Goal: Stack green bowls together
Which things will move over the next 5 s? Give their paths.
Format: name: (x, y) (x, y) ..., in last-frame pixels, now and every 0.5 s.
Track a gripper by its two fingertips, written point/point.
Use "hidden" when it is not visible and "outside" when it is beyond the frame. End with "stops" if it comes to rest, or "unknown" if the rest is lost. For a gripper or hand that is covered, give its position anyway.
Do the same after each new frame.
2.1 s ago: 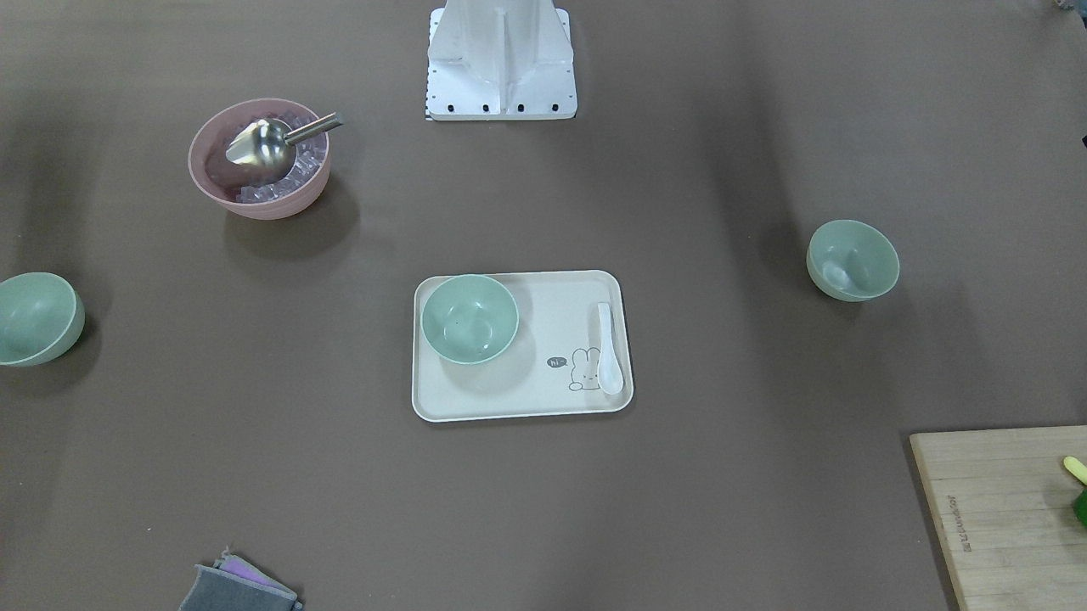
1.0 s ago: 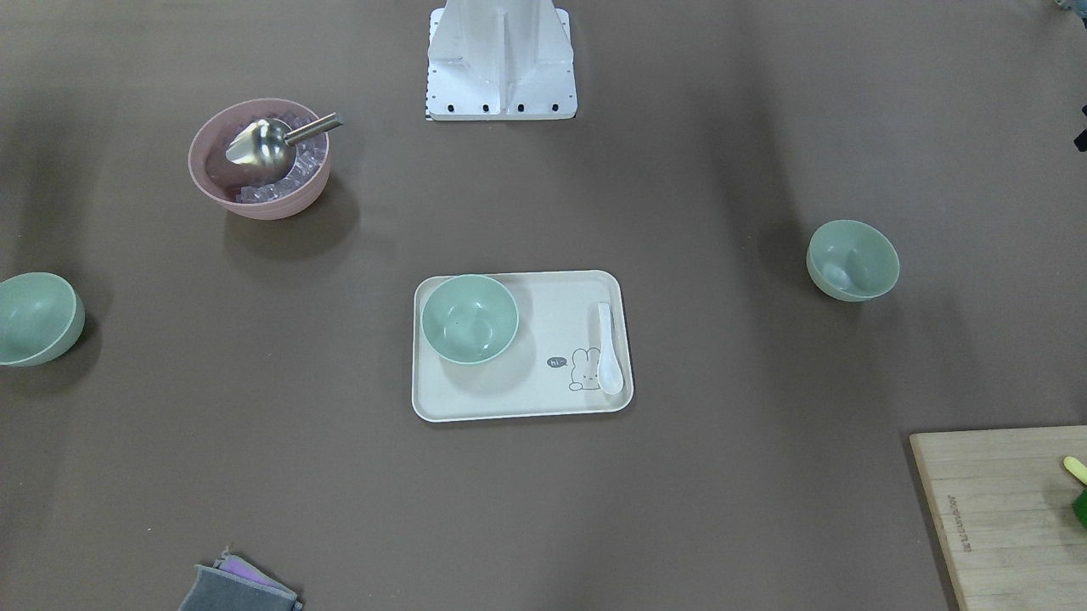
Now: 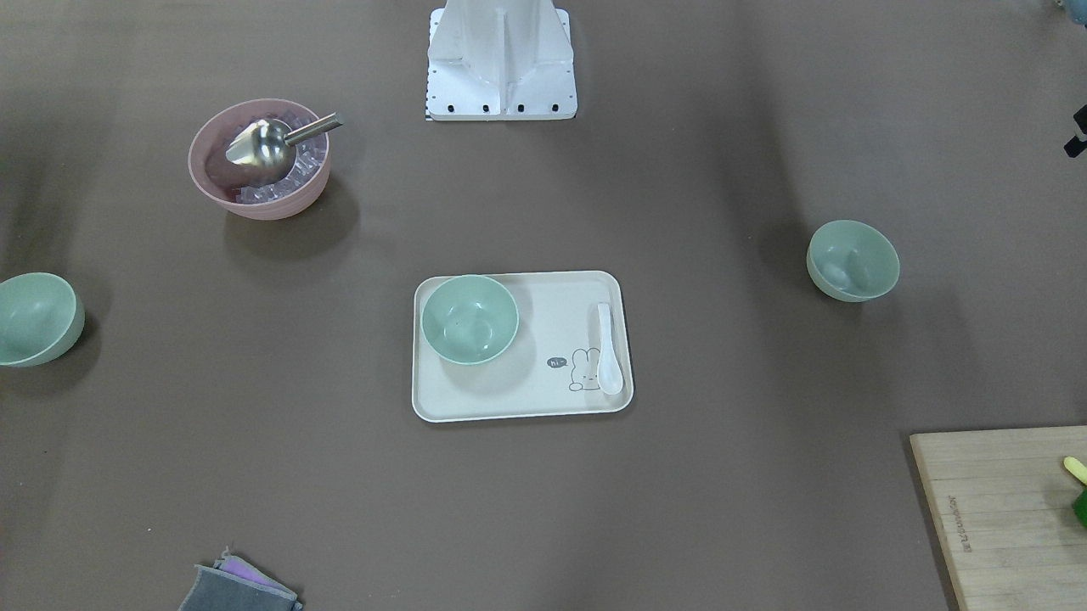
green bowl: (34, 319) (34, 319) (42, 326) (57, 338) (165, 319) (278, 295) (386, 270) (452, 267) (459, 292) (465, 314) (465, 315)
green bowl: (853, 260) (853, 260) (853, 260) (853, 260) (853, 260) (834, 261) (808, 262) (757, 257) (673, 244) (594, 235) (545, 250)
robot's left gripper: outside/(1069, 155) outside/(1081, 153) outside/(1085, 152) outside/(1070, 159) (1016, 206)/(961, 205) (913, 246)/(867, 248) (865, 255)/(861, 255) (794, 264)/(792, 265) (712, 244)/(709, 244) (626, 226)/(623, 226) (559, 237)/(556, 237)
robot's right gripper: outside (10, 325)/outside (30, 333)/outside (48, 338)/(46, 338) (187, 305)/(185, 304) (330, 267)/(327, 266) (391, 254)/(389, 254) (424, 264)/(421, 264) (431, 293)/(428, 292) (437, 299)/(409, 294) (335, 298)/(281, 290)

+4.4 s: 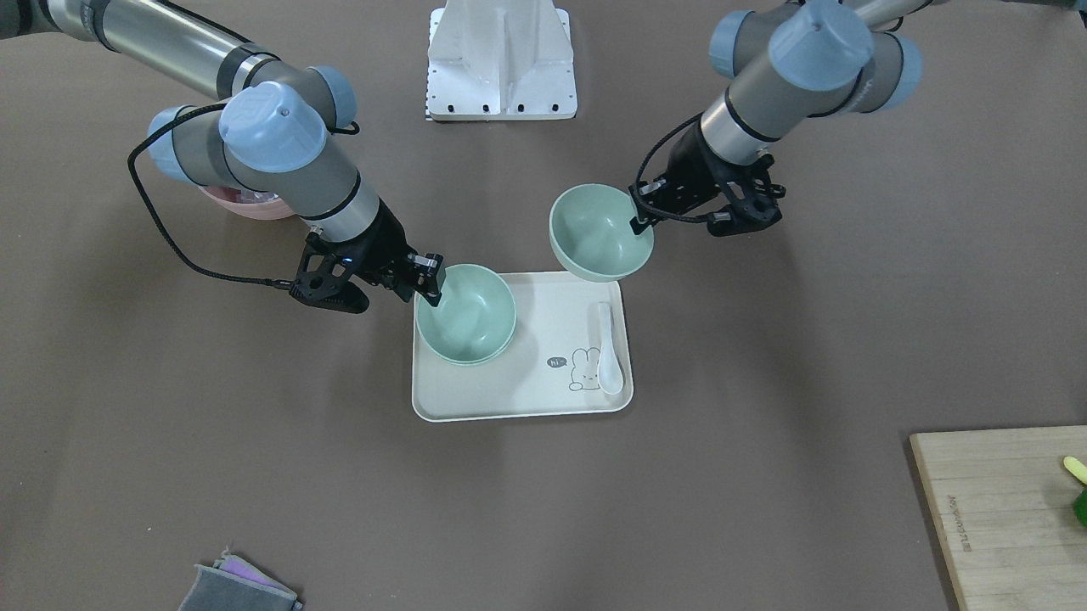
green bowl: (601, 233) (552, 247) (503, 262) (461, 277) (463, 291) (465, 304) (467, 314) stops
robot's left gripper: (640, 227)/(637, 227) (566, 234)/(563, 235) (527, 256)/(524, 256) (512, 268)/(509, 269) (535, 266)/(497, 270) (665, 243)/(610, 245) (890, 207)/(832, 196) (1034, 175)/(975, 160) (1076, 168)/(1022, 152) (1085, 179)/(1030, 164) outside/(1048, 162)
robot's right gripper: (438, 298)/(417, 295) (355, 299)/(302, 291) (216, 288)/(166, 284) (172, 280)/(122, 278) (164, 273)/(114, 270) (122, 265)/(72, 266) (8, 250)/outside outside outside outside outside

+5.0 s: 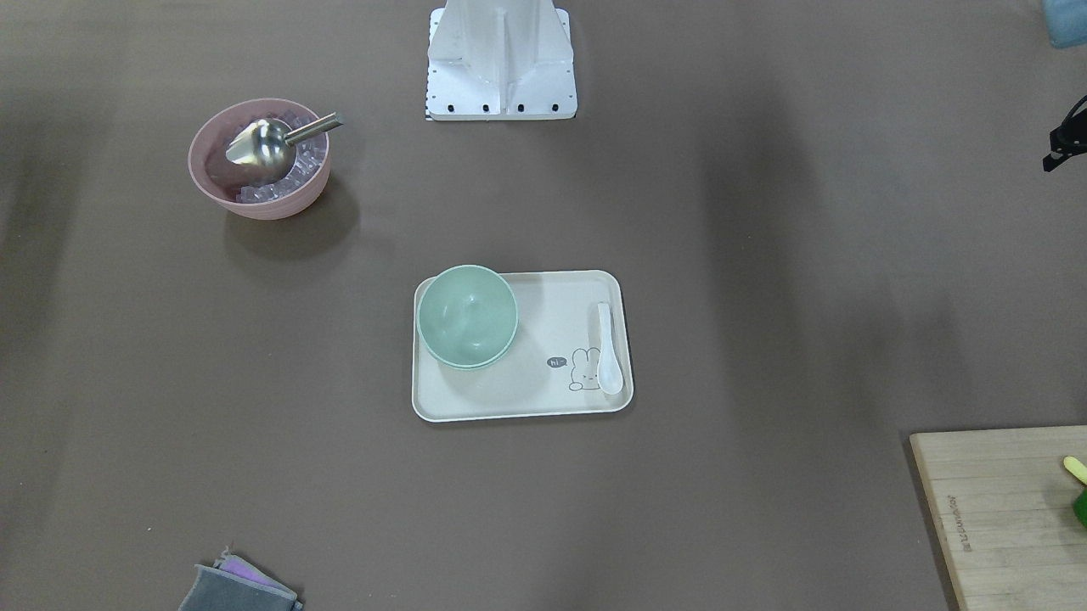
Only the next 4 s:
robot's left gripper: outside/(1048, 162) outside/(1063, 144) outside/(1065, 137) outside/(1071, 137) outside/(1079, 134) stops

